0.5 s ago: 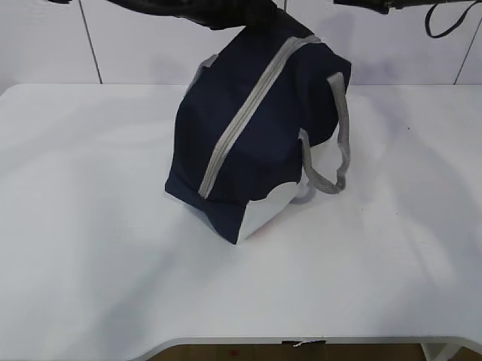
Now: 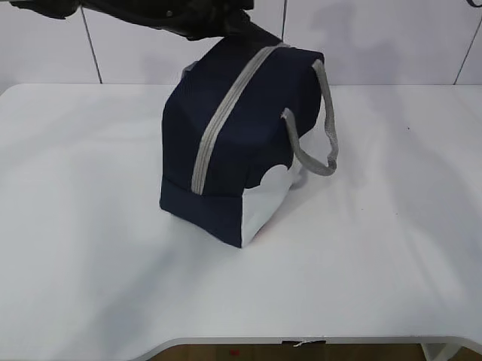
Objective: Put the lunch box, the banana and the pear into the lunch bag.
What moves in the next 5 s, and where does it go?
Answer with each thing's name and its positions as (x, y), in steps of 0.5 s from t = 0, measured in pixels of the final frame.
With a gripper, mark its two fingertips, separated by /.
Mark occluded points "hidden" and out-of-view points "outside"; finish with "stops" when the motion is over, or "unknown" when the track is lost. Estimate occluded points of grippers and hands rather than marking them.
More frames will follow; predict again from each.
robot's left gripper: (243, 24)/(252, 22) (242, 39)/(268, 31) (195, 21)/(221, 14) (9, 6)/(39, 13) outside outside outside stops

